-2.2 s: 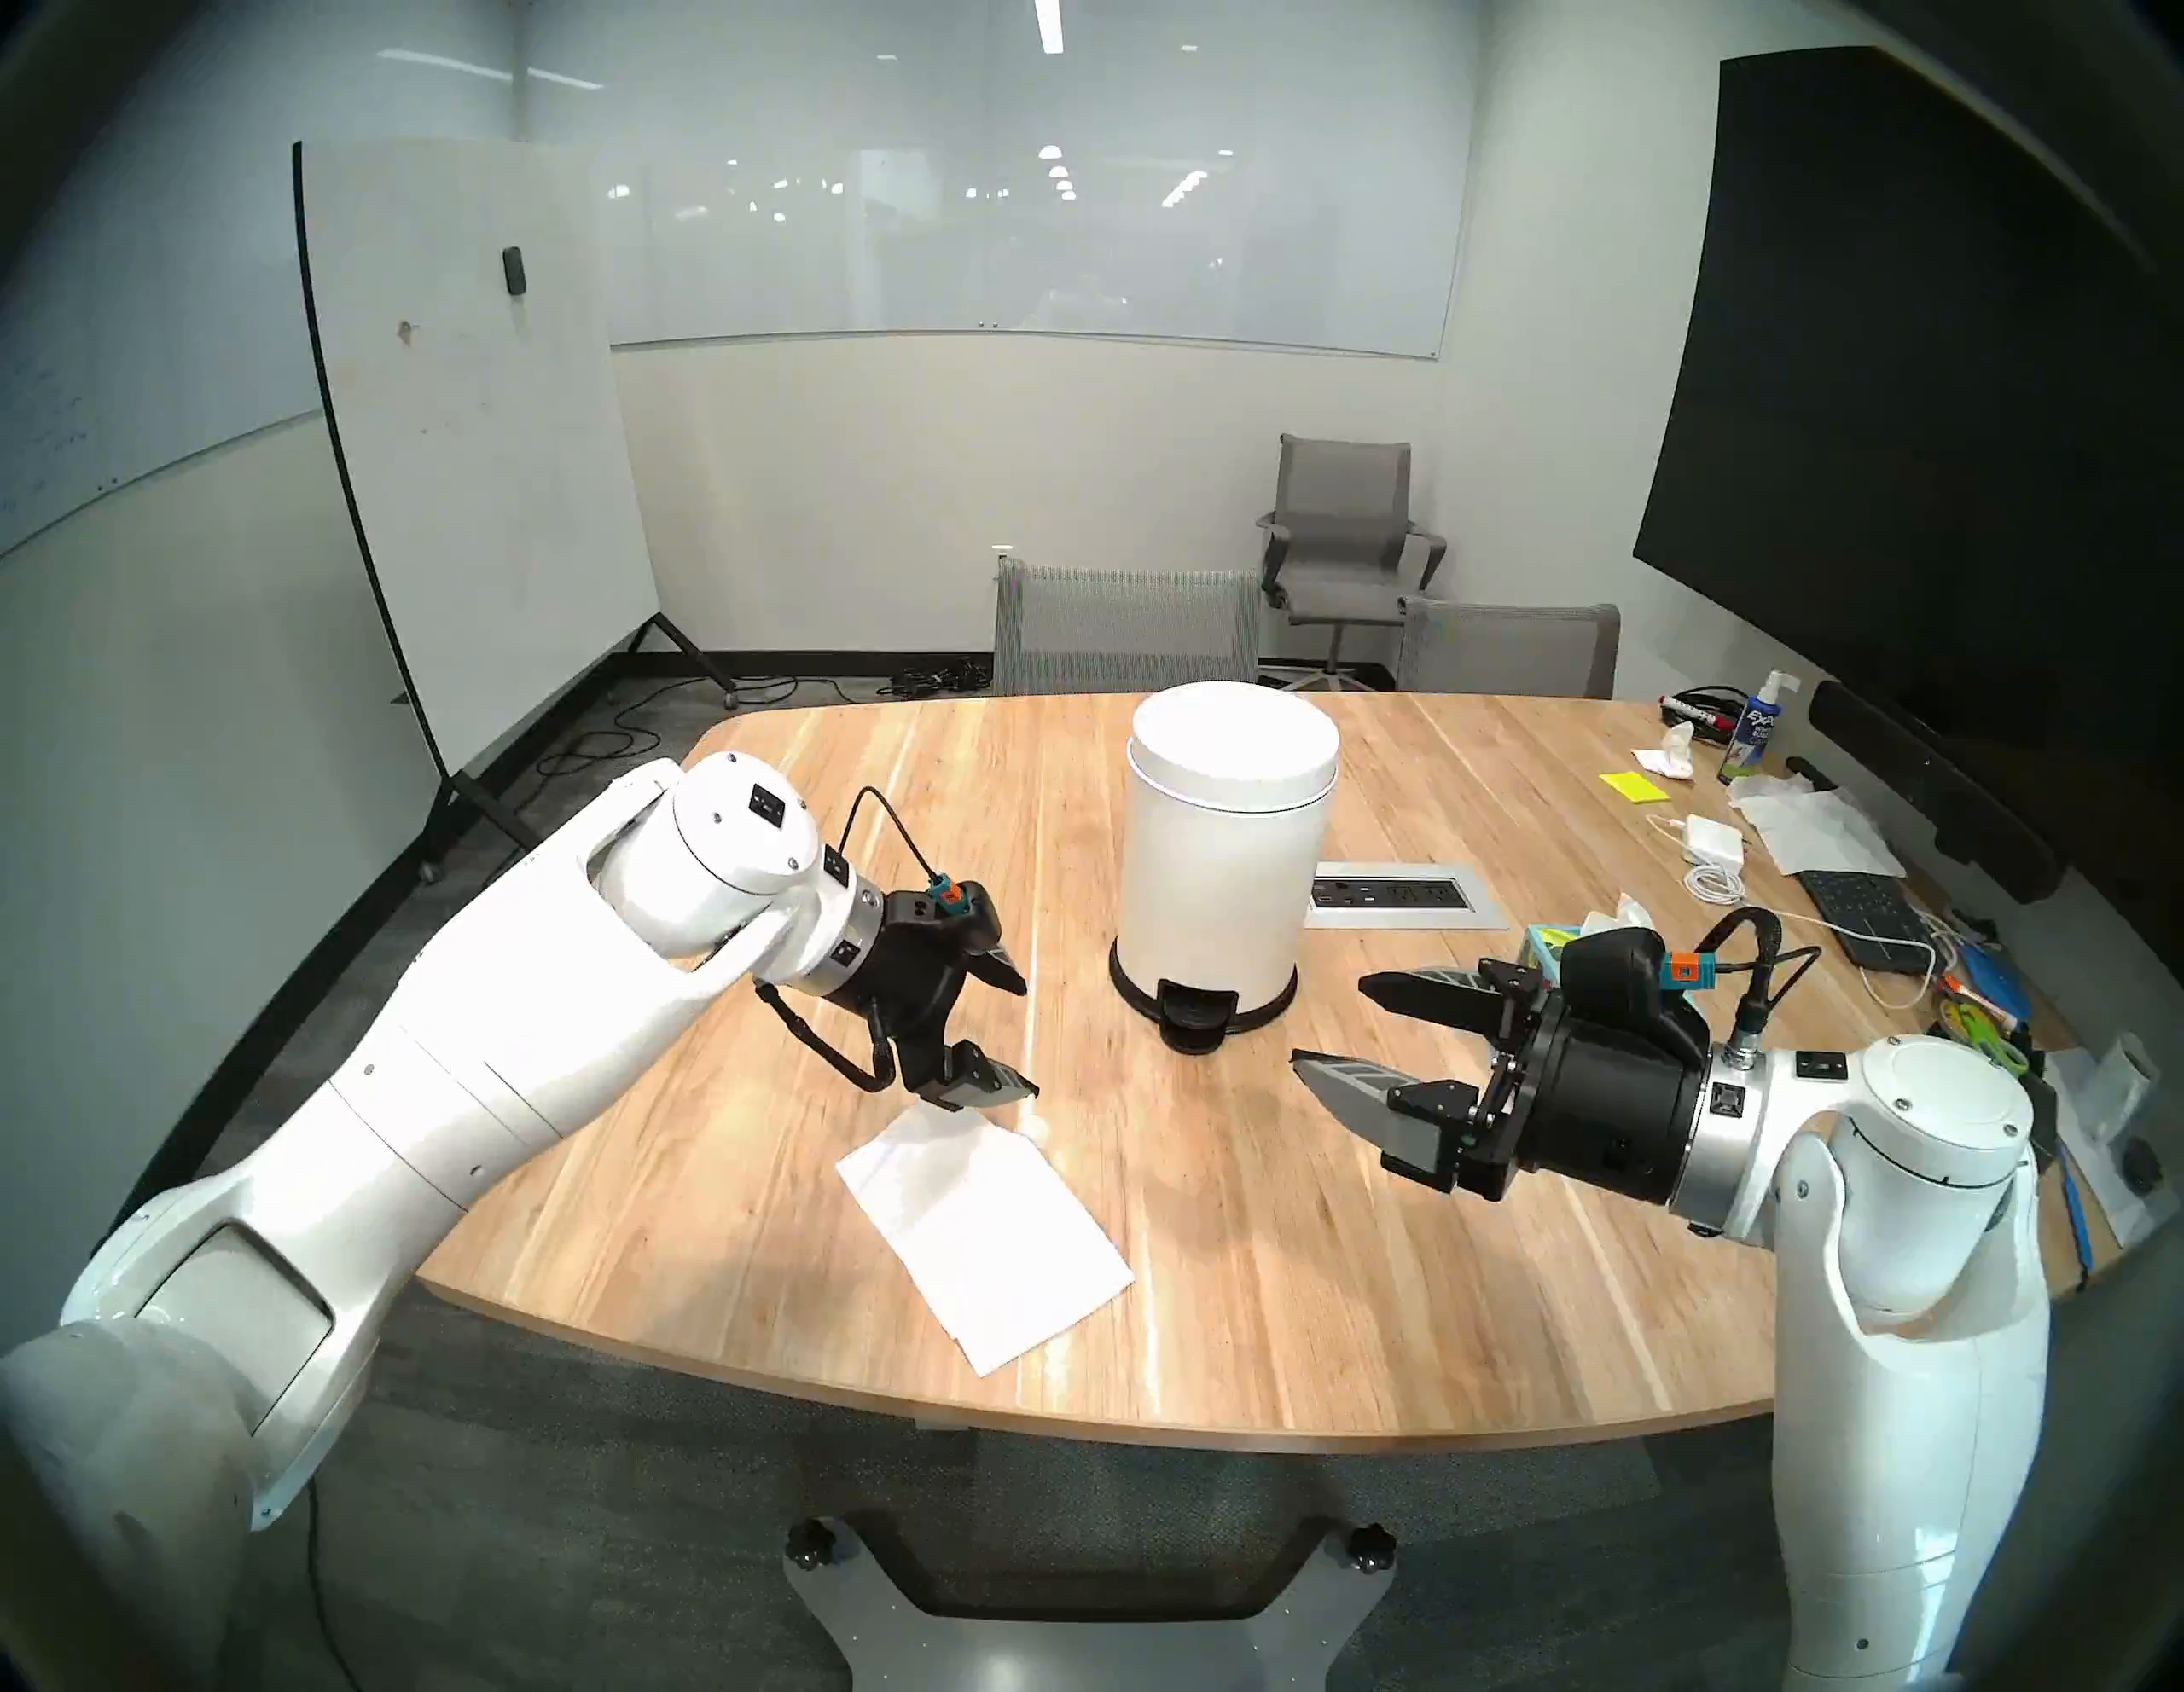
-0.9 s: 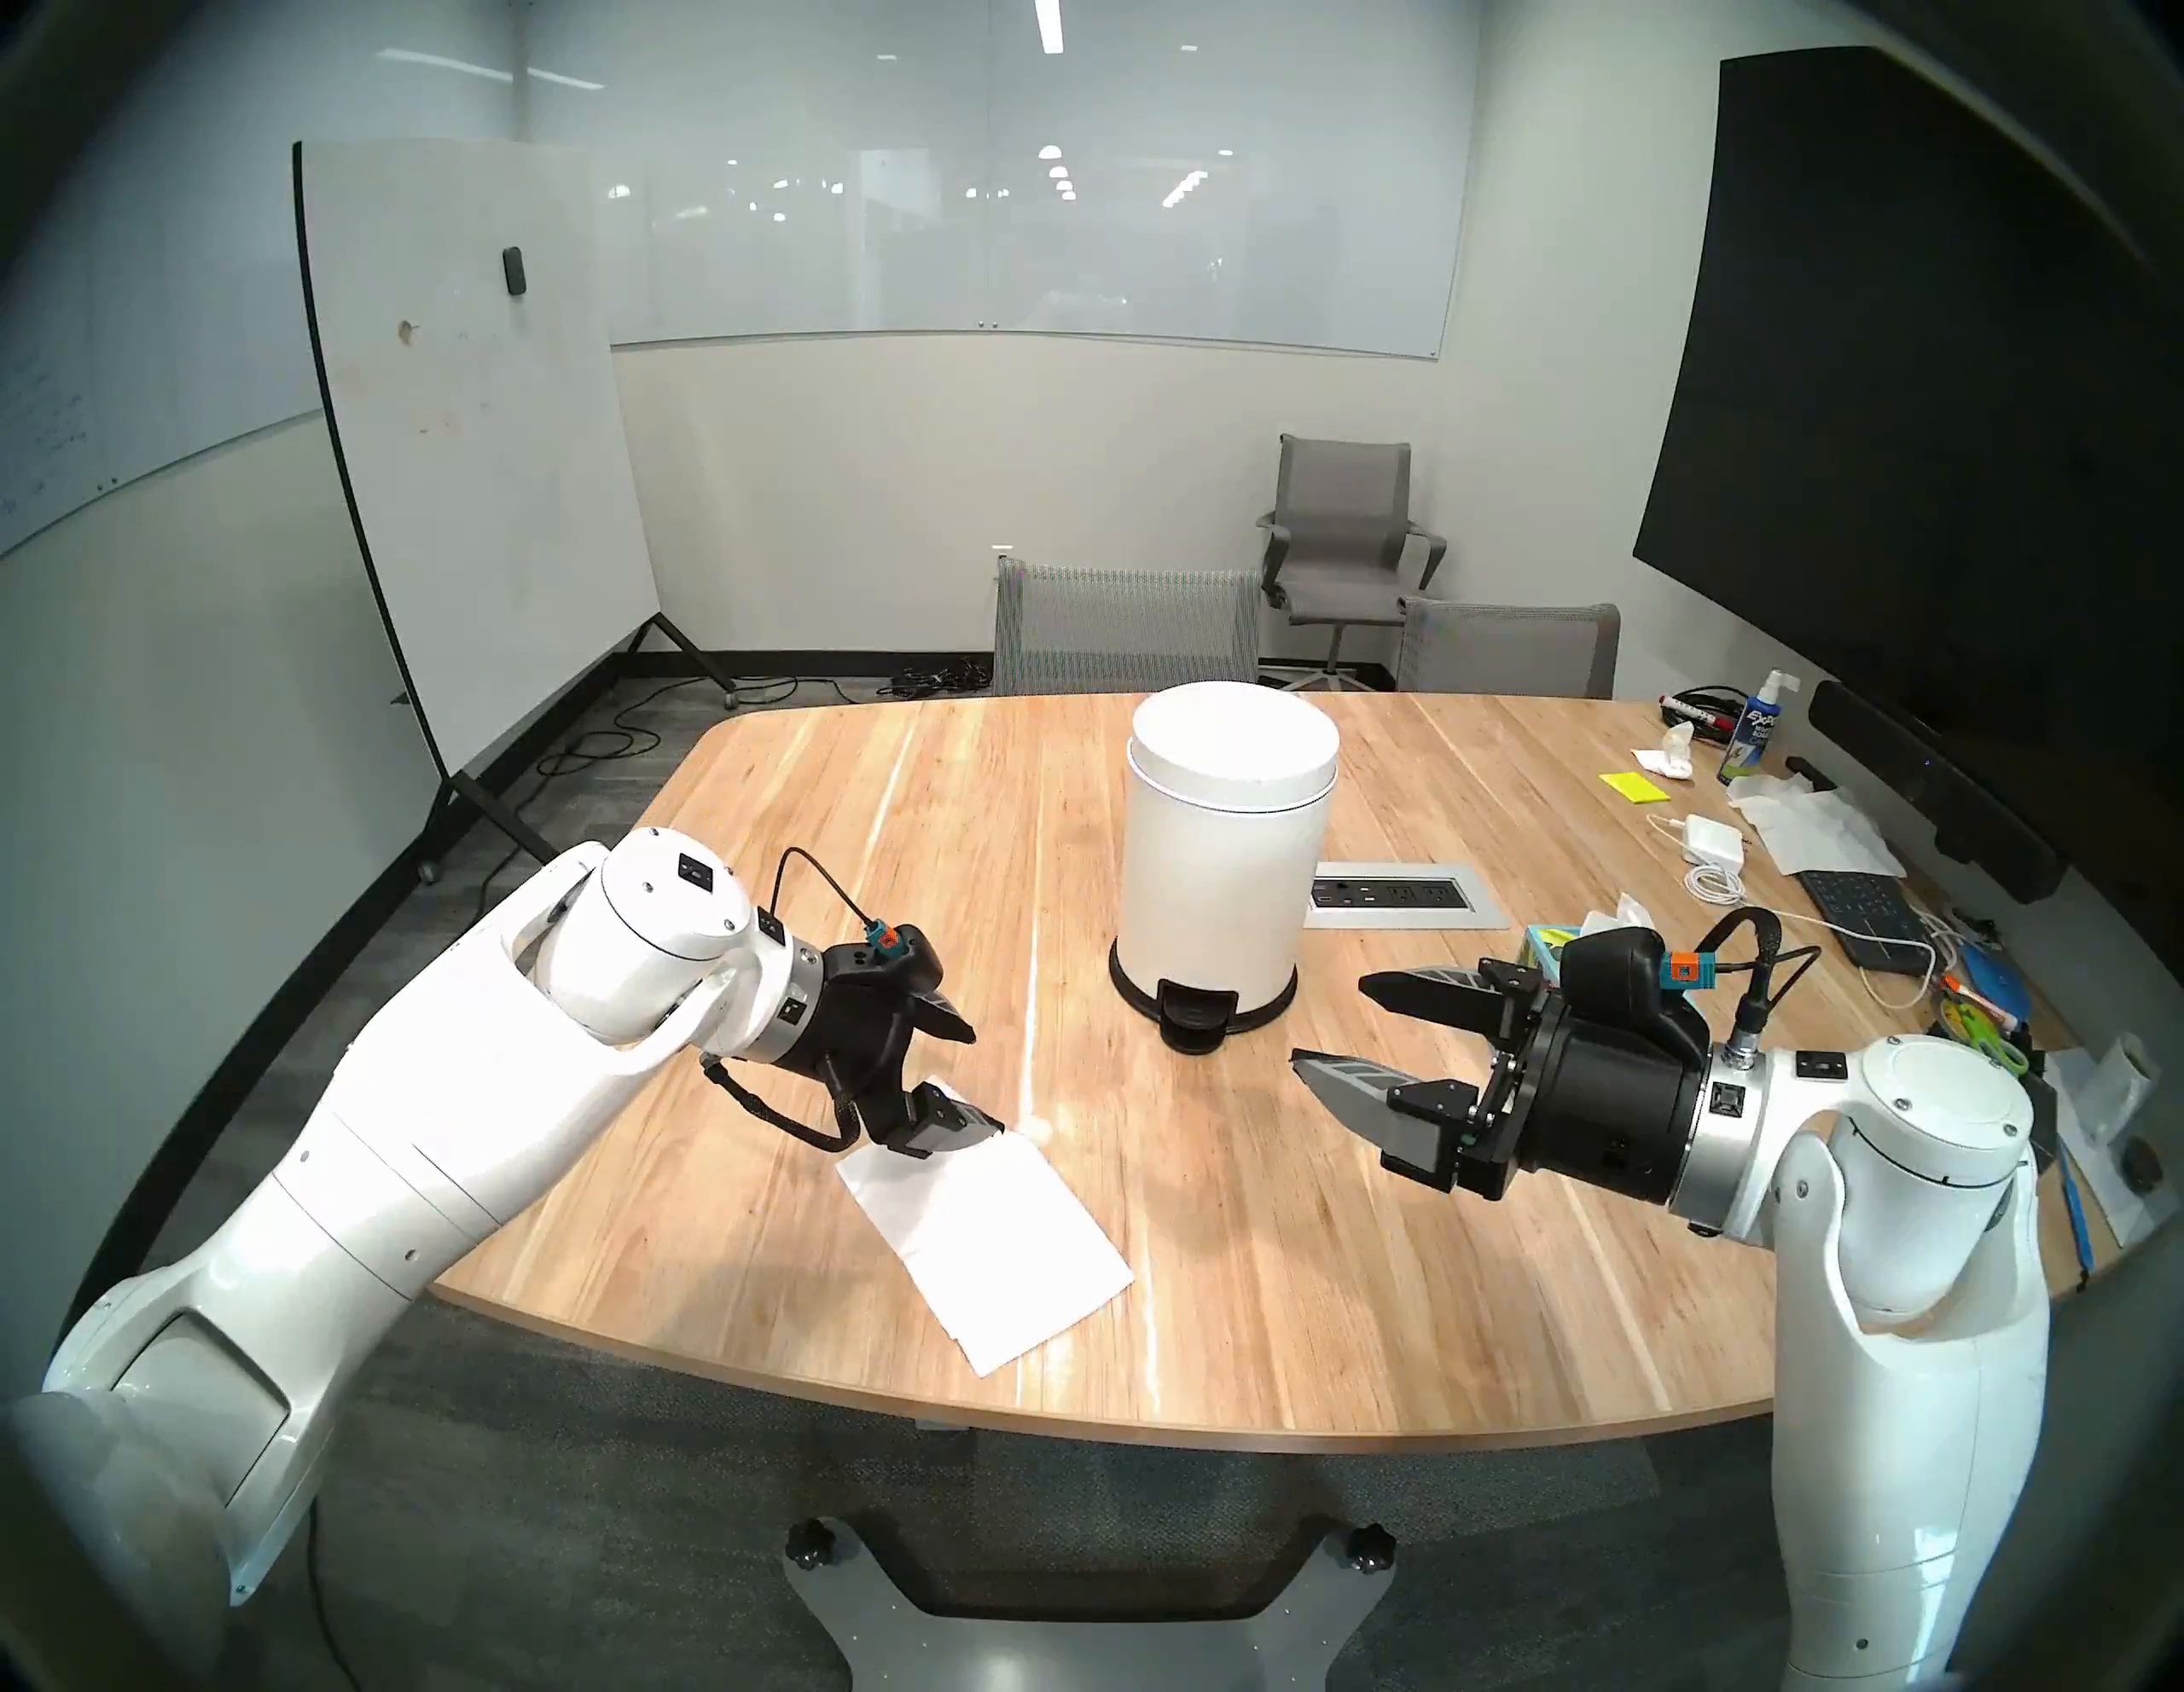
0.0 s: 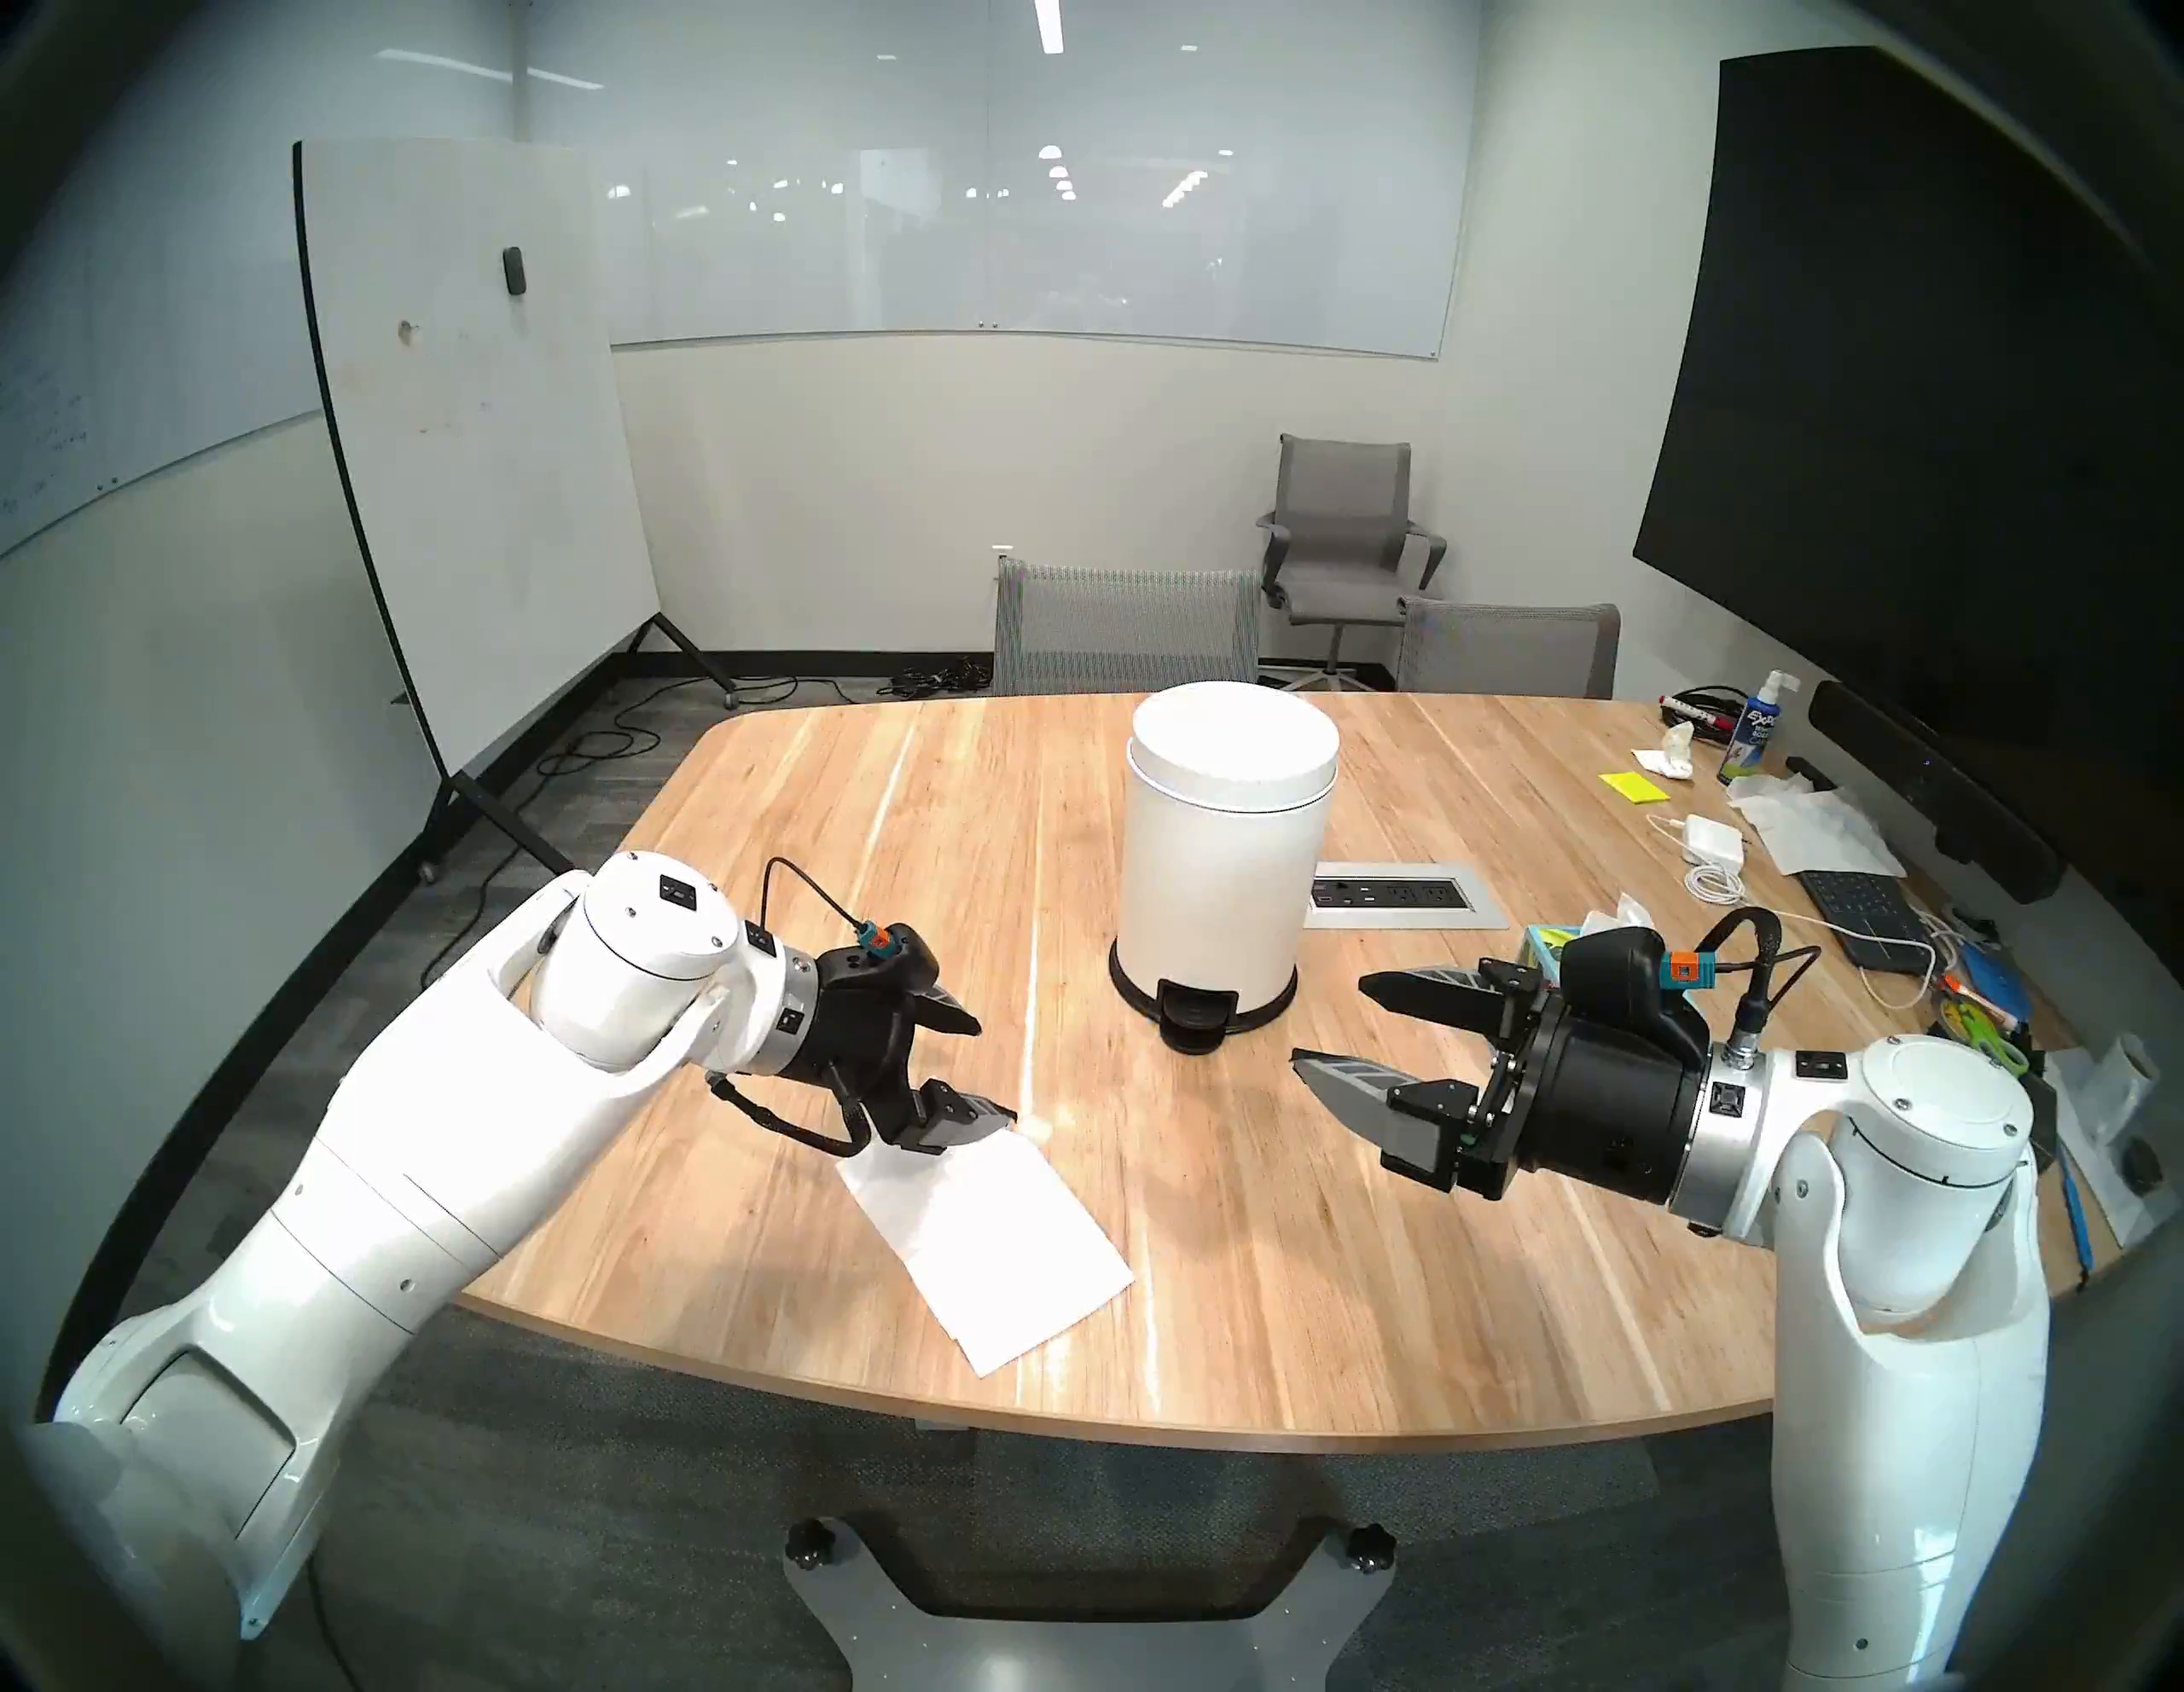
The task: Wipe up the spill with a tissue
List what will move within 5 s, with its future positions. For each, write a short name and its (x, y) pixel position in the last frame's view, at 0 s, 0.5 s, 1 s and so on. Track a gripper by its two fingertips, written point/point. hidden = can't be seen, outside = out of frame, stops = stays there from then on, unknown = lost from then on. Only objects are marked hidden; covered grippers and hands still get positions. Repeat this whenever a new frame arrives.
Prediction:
white tissue: (983, 1225) (983, 1225) (983, 1225) (983, 1225) (983, 1225) (990, 1238) (1000, 1235) (1007, 1230) (1031, 1224) (1079, 1203) (1095, 1156)
robot's left gripper: (983, 1030)/(1014, 1109) (979, 1047)/(1011, 1126) (968, 1061)/(1000, 1139) (978, 1071)/(1010, 1149) (983, 1088)/(1014, 1167) (973, 1114)/(1002, 1194) (976, 1139)/(993, 1186) (985, 1156)/(990, 1169) (1005, 1156)/(1007, 1159) (1053, 1142)/(1054, 1145) (1053, 1100)/(1054, 1102)

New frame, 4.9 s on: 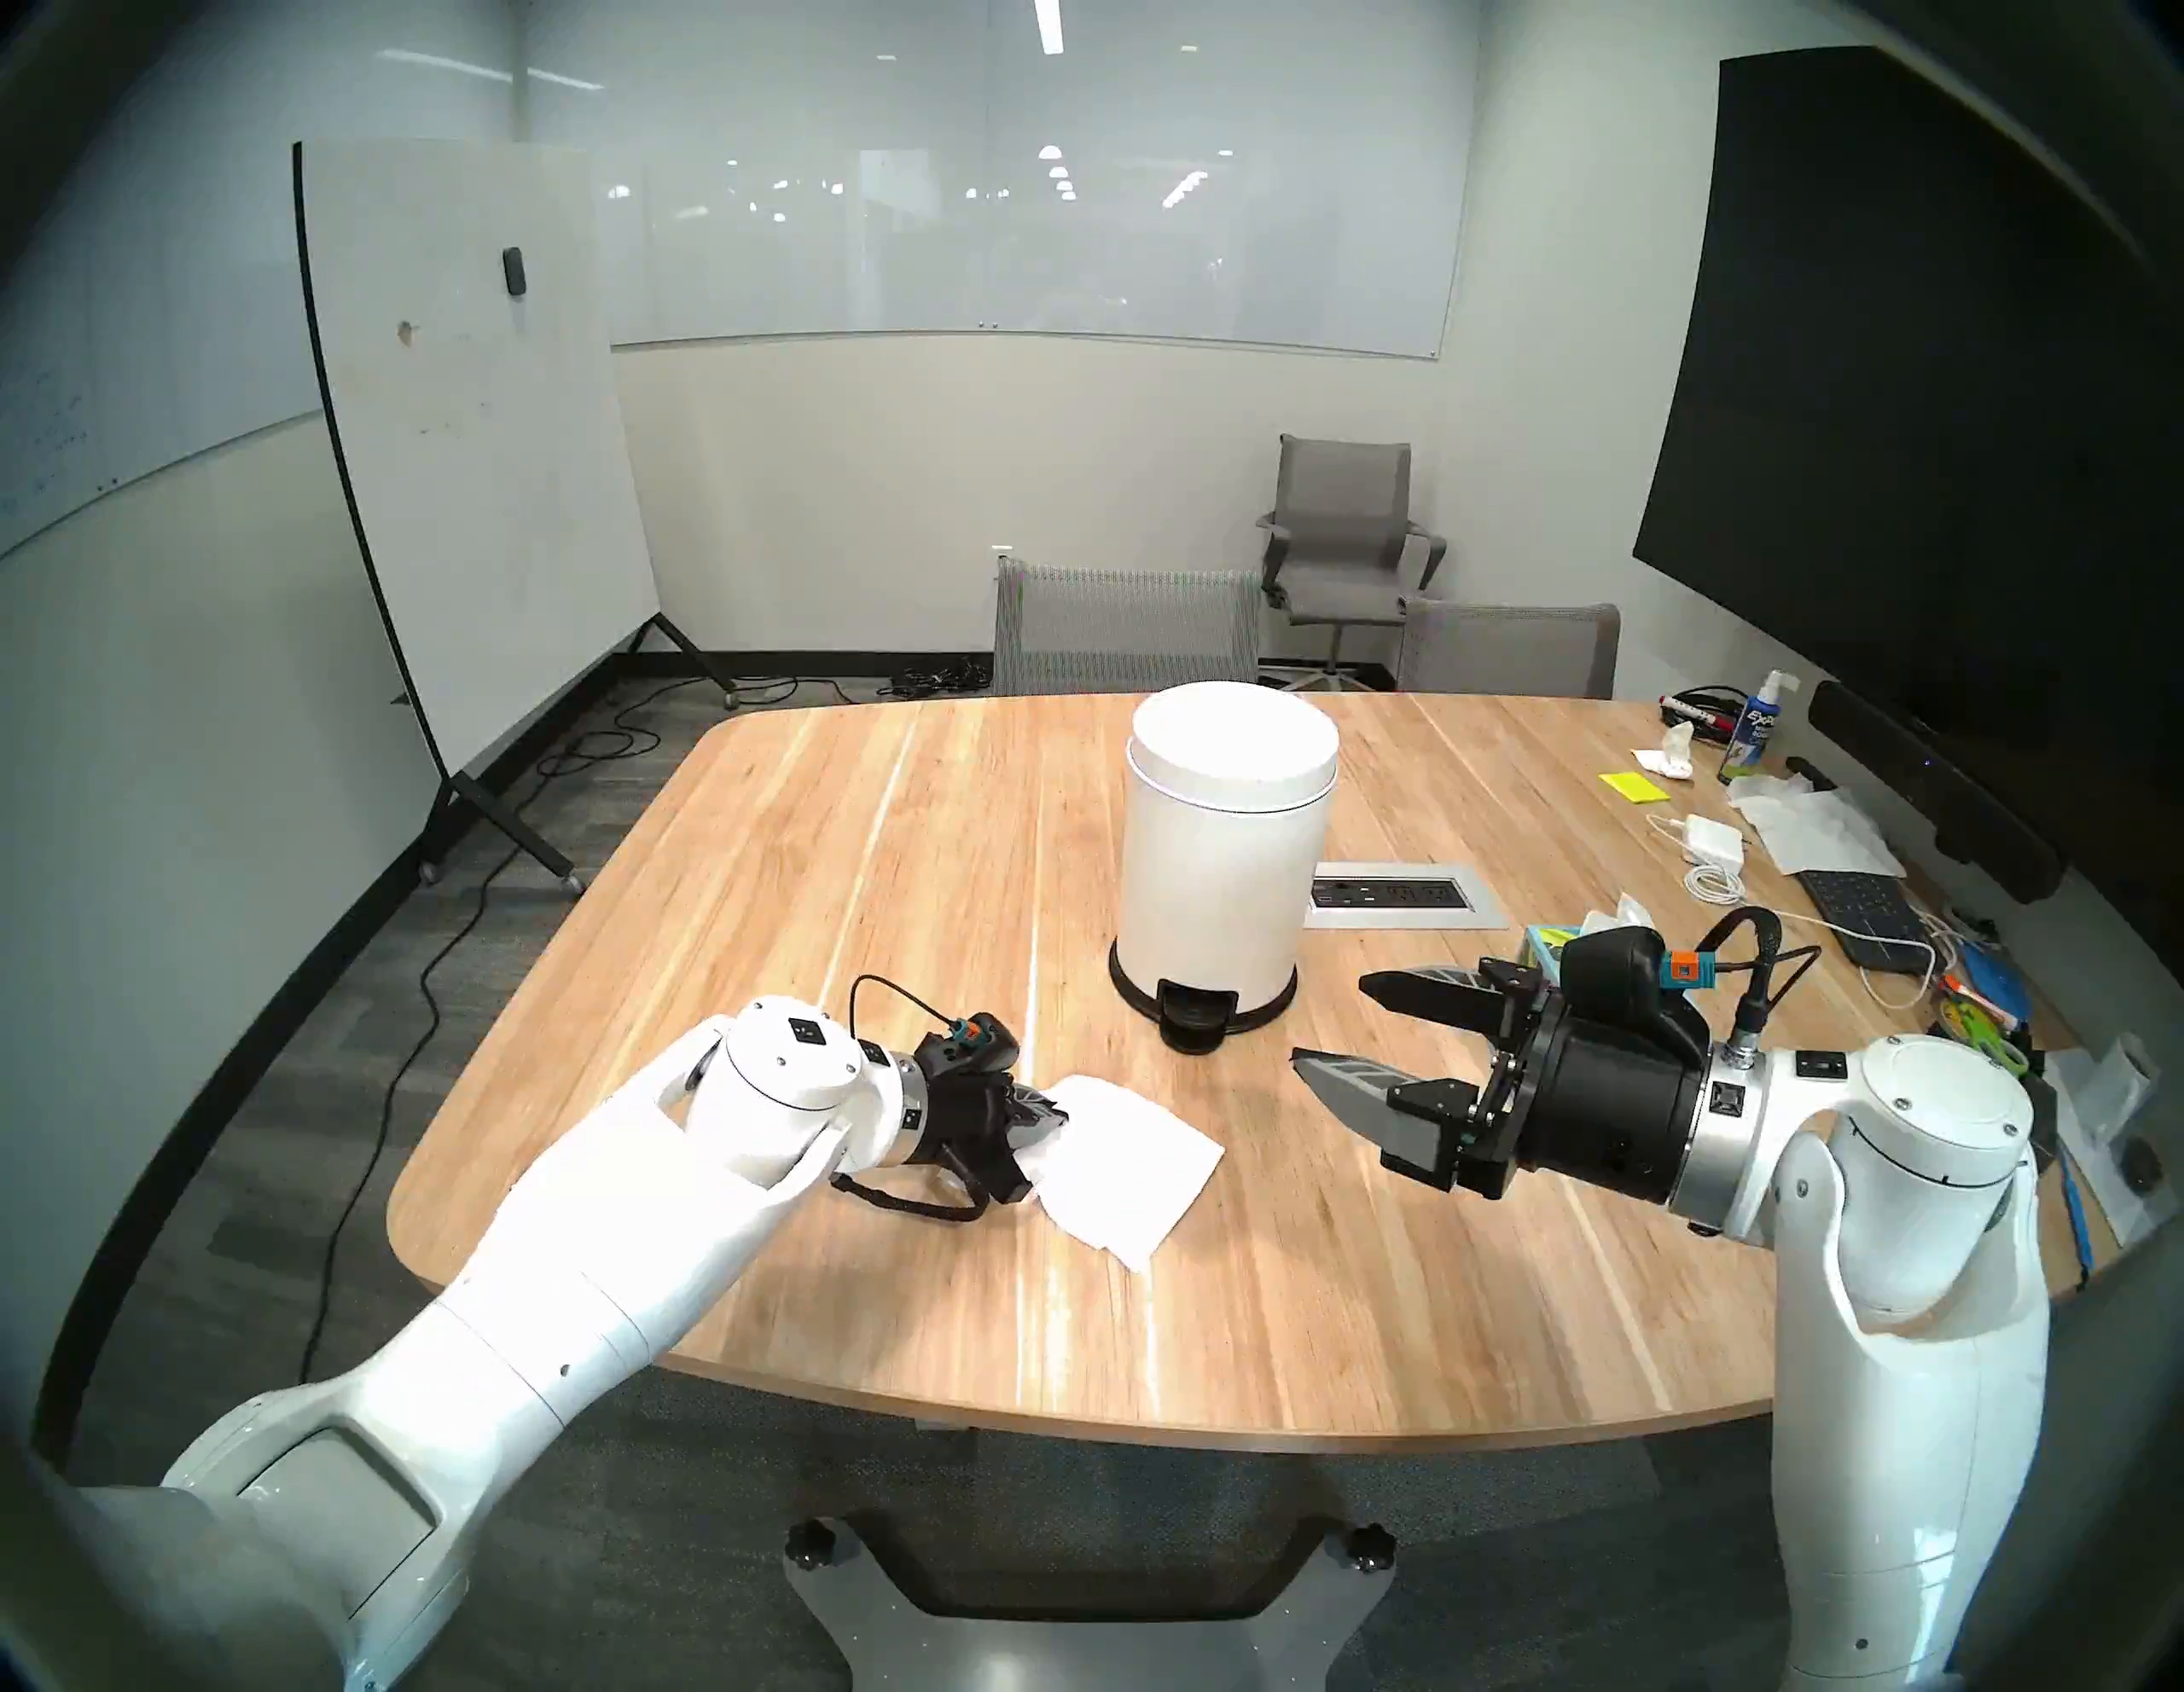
white tissue: (1106, 1163) (1054, 1126) (989, 1116) (940, 1120) (923, 1134) stops
robot's left gripper: (1063, 1112)/(1065, 1114) (1002, 1078)/(1004, 1081) (942, 1060)/(944, 1062) (894, 1079)/(895, 1081) (872, 1096)/(873, 1099) (861, 1098)/(879, 1136) (875, 1049)/(912, 1127) (888, 1065)/(923, 1144) (886, 1101)/(921, 1174) (902, 1080)/(939, 1152) (890, 1094)/(923, 1172)

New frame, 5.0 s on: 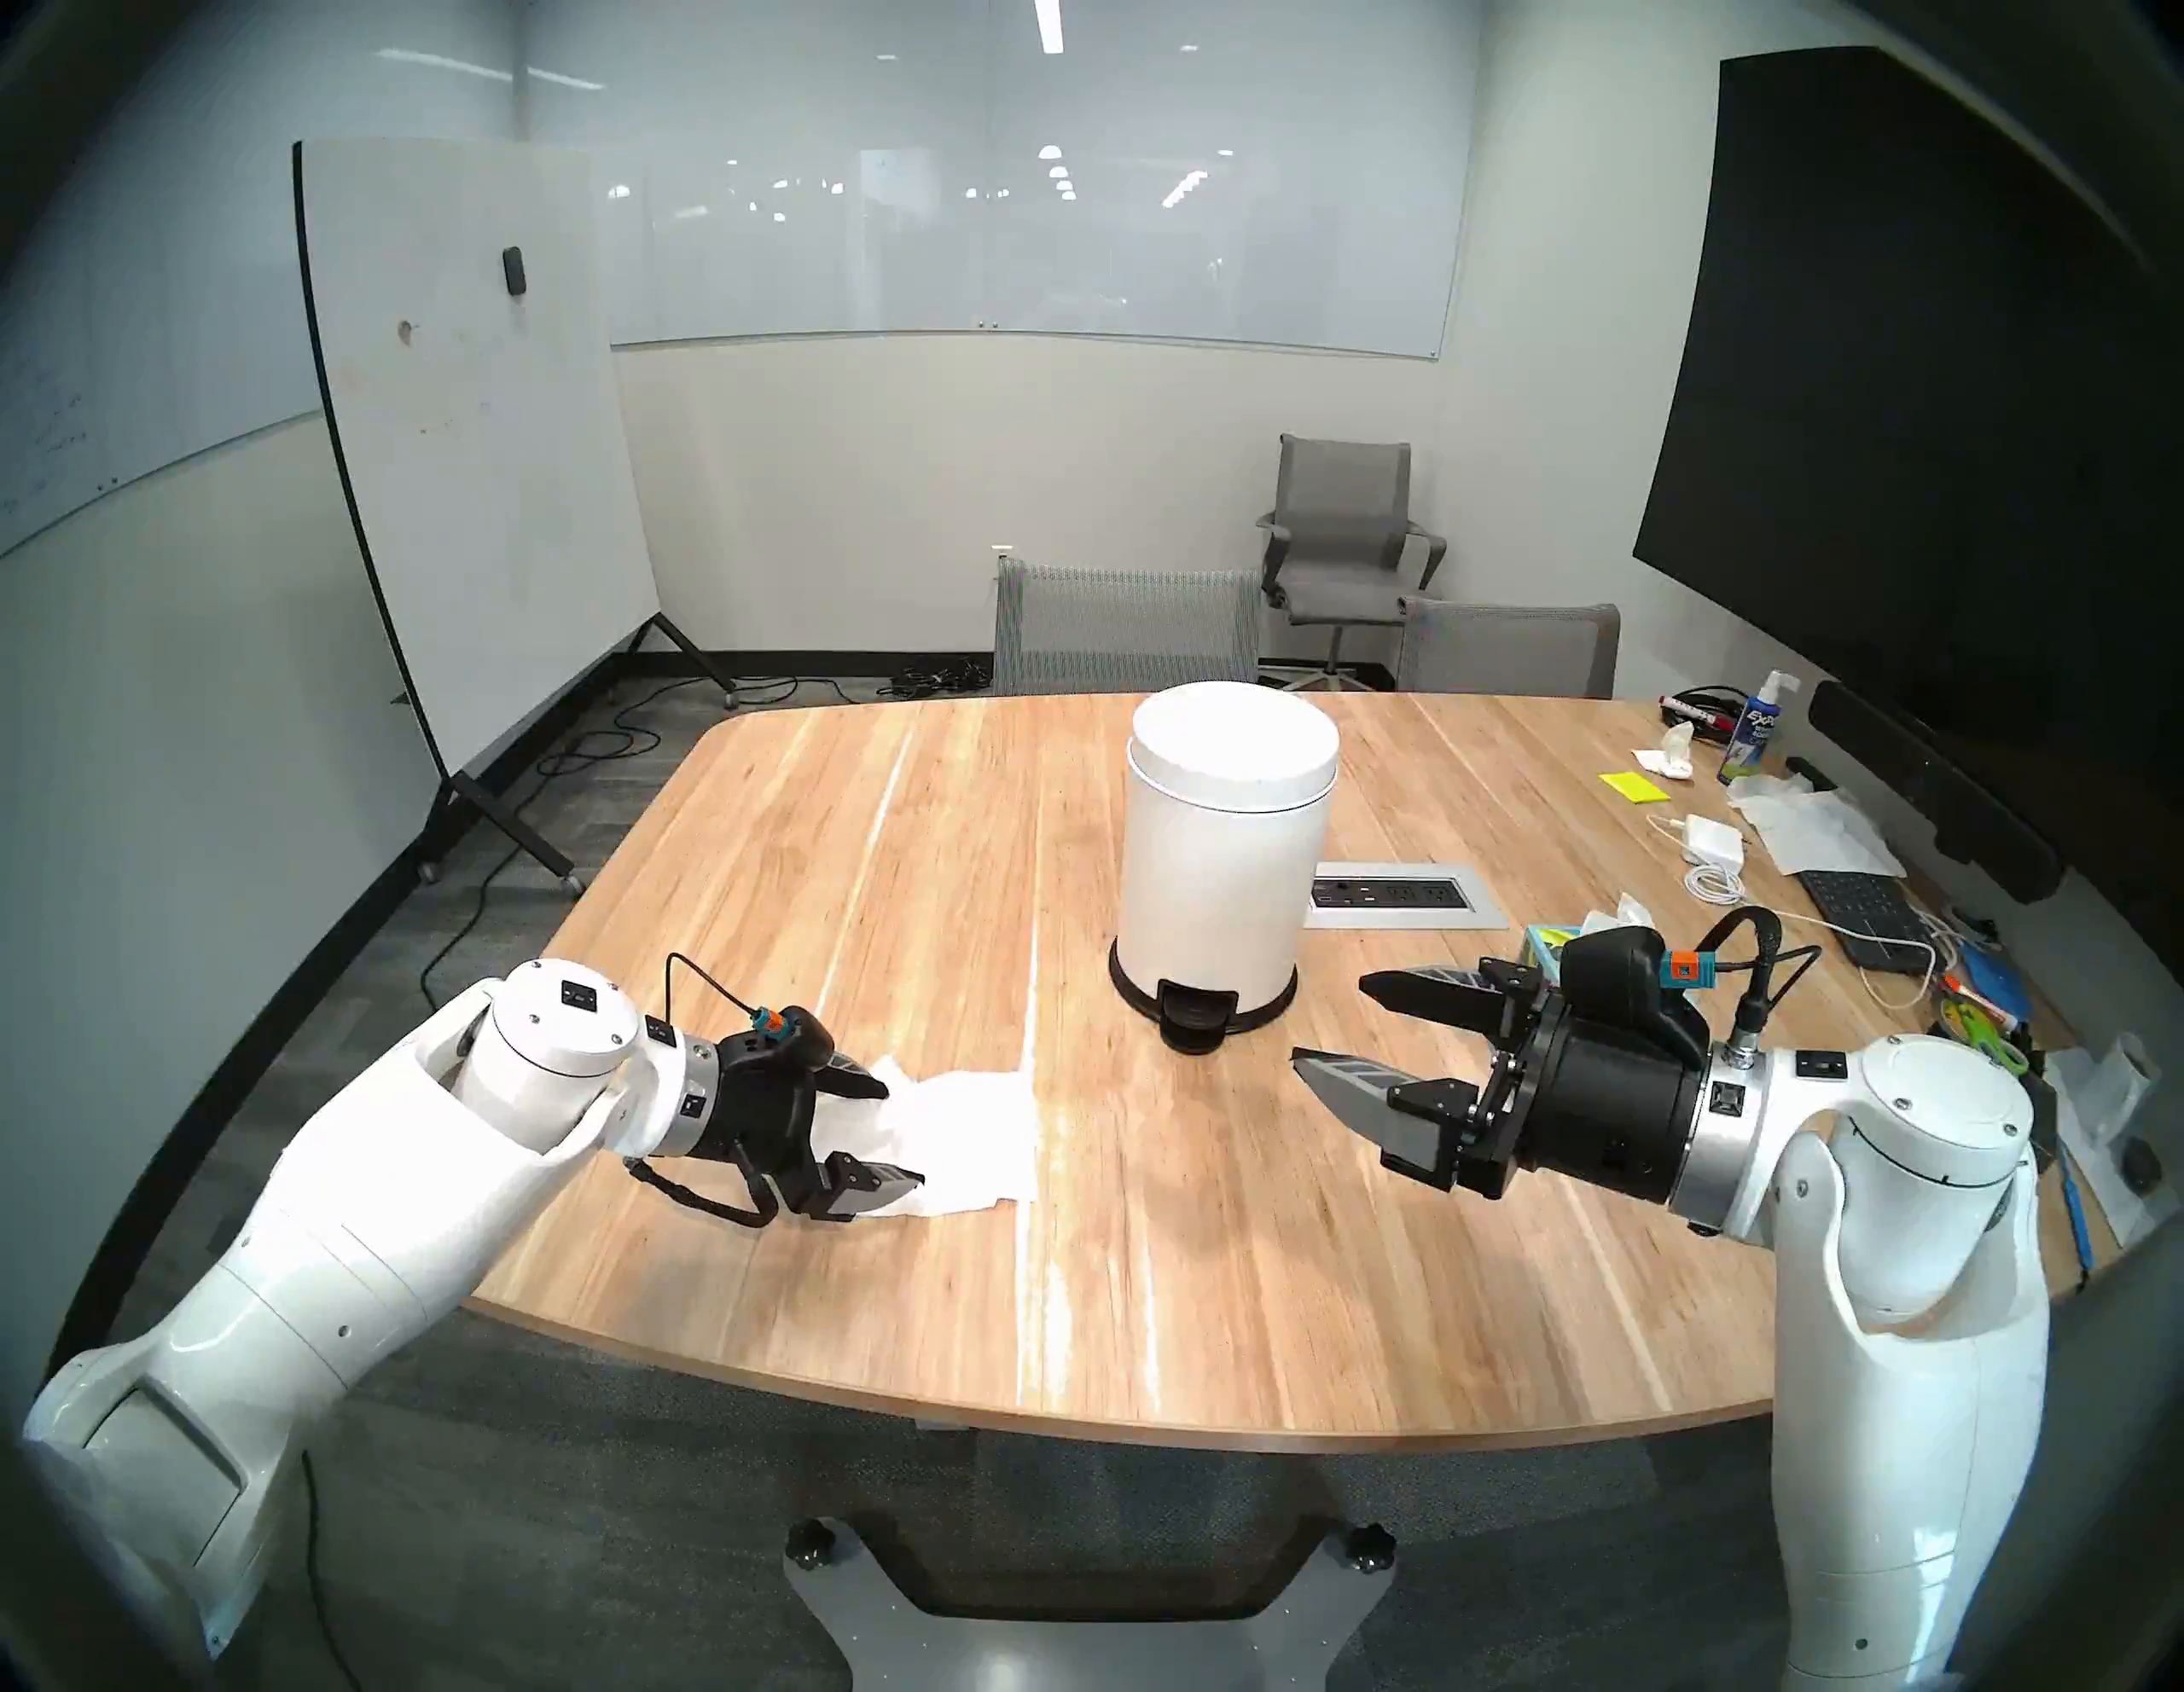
white tissue: (921, 1139) (932, 1143) (932, 1149) (936, 1149) (955, 1128) (955, 1108) (911, 1098) (891, 1119) (914, 1121) (934, 1110) (926, 1081)
robot's left gripper: (890, 1094)/(923, 1172) (881, 1119)/(910, 1192) (893, 1154)/(899, 1172) (911, 1177)/(912, 1179) (970, 1163)/(971, 1166) (964, 1105)/(965, 1108) (894, 1105)/(896, 1107) (864, 1134)/(865, 1137) (917, 1157)/(918, 1160) (965, 1120)/(966, 1122) (955, 1061)/(957, 1063)

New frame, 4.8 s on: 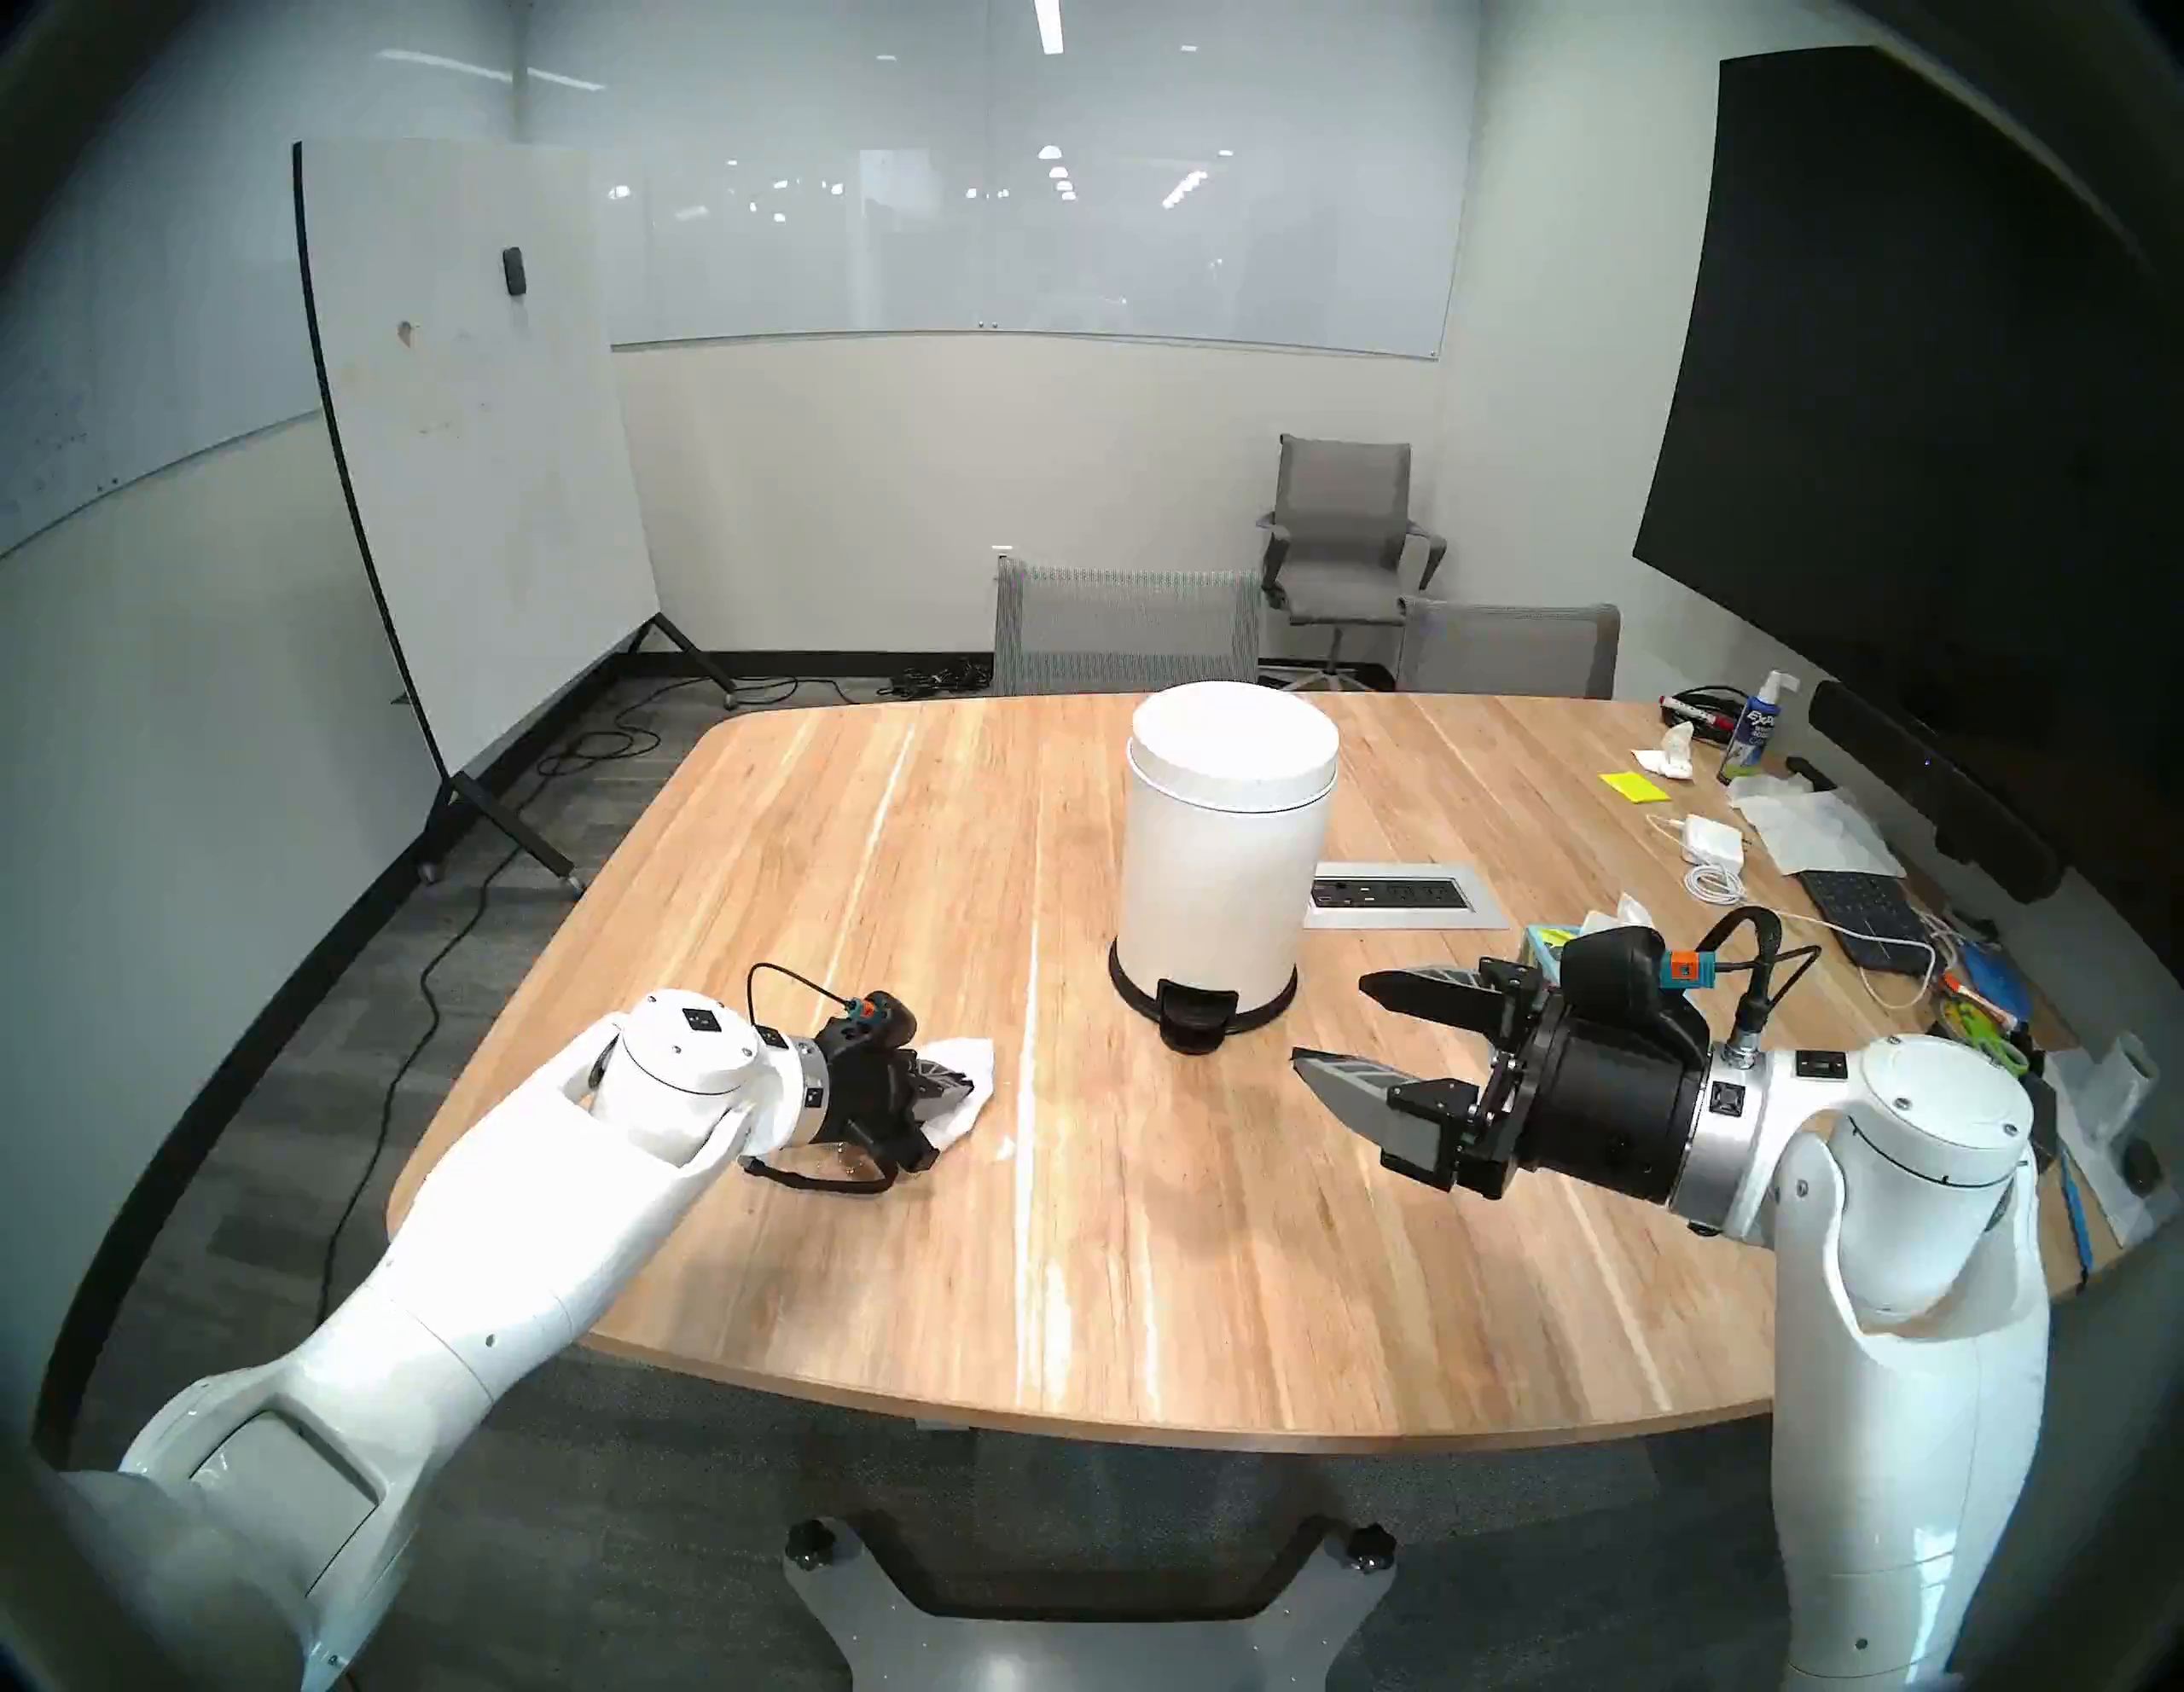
white tissue: (942, 1092) (901, 1064) (853, 1061) (870, 1088) (870, 1133) (874, 1111) (879, 1090) (915, 1093) (954, 1122) (935, 1130) (918, 1122)
robot's left gripper: (969, 1082)/(971, 1085) (925, 1045)/(927, 1047) (868, 1061)/(869, 1063) (891, 1127)/(893, 1130) (884, 1183)/(885, 1186) (847, 1170)/(848, 1172) (868, 1098)/(870, 1101) (939, 1095)/(940, 1098) (987, 1133)/(988, 1136) (920, 1151)/(921, 1154) (900, 1131)/(901, 1134)

